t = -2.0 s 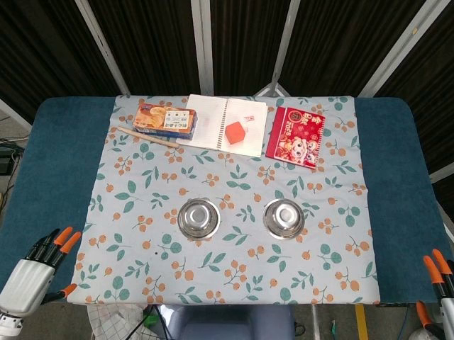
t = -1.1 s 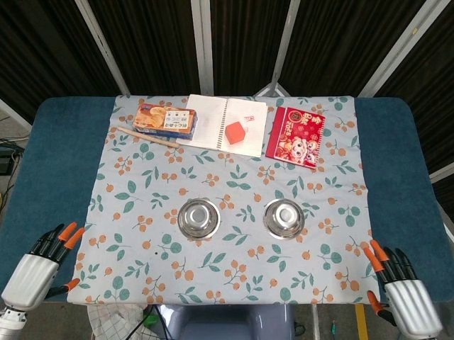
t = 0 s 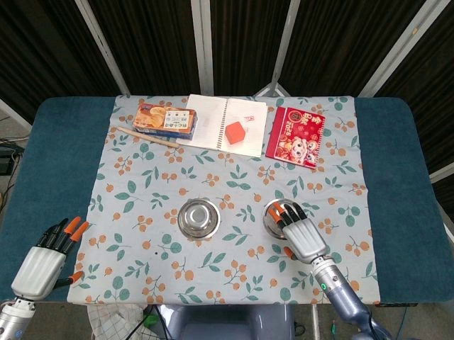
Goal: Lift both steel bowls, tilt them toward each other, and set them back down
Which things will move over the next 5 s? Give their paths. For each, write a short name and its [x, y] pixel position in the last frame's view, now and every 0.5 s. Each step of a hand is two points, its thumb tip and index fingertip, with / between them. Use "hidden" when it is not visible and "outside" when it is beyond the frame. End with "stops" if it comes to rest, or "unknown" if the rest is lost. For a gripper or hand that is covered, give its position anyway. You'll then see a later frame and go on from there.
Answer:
steel bowl: [284, 218] [284, 218] [284, 218] [284, 219] [283, 219] [283, 219] [288, 215] [300, 209] [308, 205] [314, 204] [316, 205]
left robot hand: [82, 273]/[88, 222] [82, 266]/[86, 216] [81, 265]/[85, 214] [80, 265]/[85, 214] [92, 261]/[100, 212] [120, 251]/[135, 205] [156, 233]/[178, 190] [179, 229]/[204, 190] [191, 235]/[219, 196] [193, 235]/[220, 197] [194, 232]/[215, 199]
right robot hand: [285, 248]/[270, 210] [279, 238]/[263, 202] [280, 239]/[264, 205] [280, 239]/[267, 207] [279, 238]/[267, 207] [281, 239]/[269, 207] [285, 235]/[273, 202] [293, 230]/[285, 195] [304, 225]/[294, 190] [310, 224]/[299, 189] [311, 225]/[301, 190]

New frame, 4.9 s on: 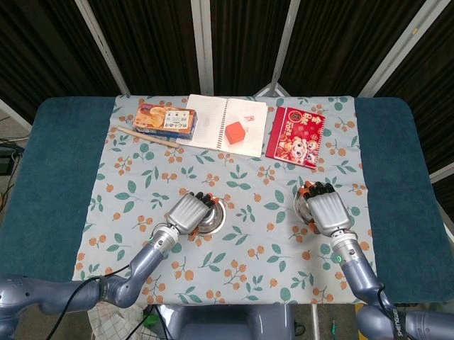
steel bowl: [205, 215] [199, 210] [198, 203] [193, 196] [190, 193] [199, 202] [213, 209] [227, 218] [227, 218] [222, 220] [230, 223]
steel bowl: [315, 205] [318, 205] [323, 201] [323, 194] [317, 188] [301, 198] [267, 215] [249, 219] [254, 217] [267, 208] [250, 222]
left robot hand: [194, 233]/[216, 200] [192, 227]/[211, 194] [190, 222]/[209, 187] [186, 216]/[202, 179] [182, 215]/[192, 177] [189, 224]/[201, 189] [203, 231]/[217, 197] [216, 238]/[234, 206] [216, 239]/[233, 207] [208, 241]/[226, 209] [217, 243]/[236, 210]
right robot hand: [311, 225]/[300, 190] [314, 225]/[303, 189] [318, 221]/[309, 185] [315, 214]/[312, 175] [308, 201]/[313, 163] [301, 202]/[301, 174] [268, 220]/[263, 190] [249, 224]/[244, 192] [254, 222]/[251, 191] [268, 211]/[268, 182] [251, 227]/[248, 194]

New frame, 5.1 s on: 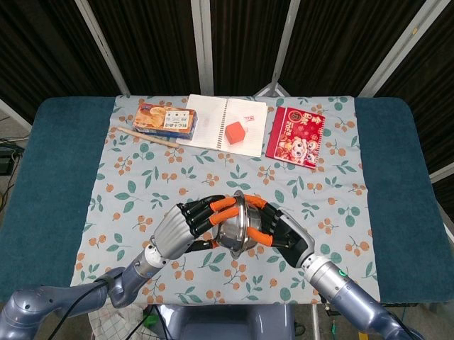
steel bowl: [231, 224] [228, 226] [221, 224] [205, 213] [189, 218] [187, 228] stops
steel bowl: [246, 225] [245, 226] [268, 213] [301, 206] [324, 212] [320, 229] [309, 240] [299, 248] [293, 256] stops
left robot hand: [219, 243]/[238, 210] [215, 244]/[236, 215] [206, 244]/[228, 212] [194, 233]/[216, 199] [179, 235]/[202, 202] [176, 243]/[201, 212] [175, 246]/[201, 207] [177, 249]/[195, 205] [169, 249]/[183, 202] [153, 253]/[160, 201] [133, 260]/[135, 206]
right robot hand: [248, 230]/[244, 197] [246, 232]/[241, 198] [267, 217]/[265, 186] [294, 215]/[296, 184] [314, 226]/[315, 193] [312, 248]/[306, 215] [303, 258]/[296, 218] [292, 267]/[286, 224] [282, 270]/[280, 226] [286, 256]/[291, 212] [306, 254]/[311, 205]

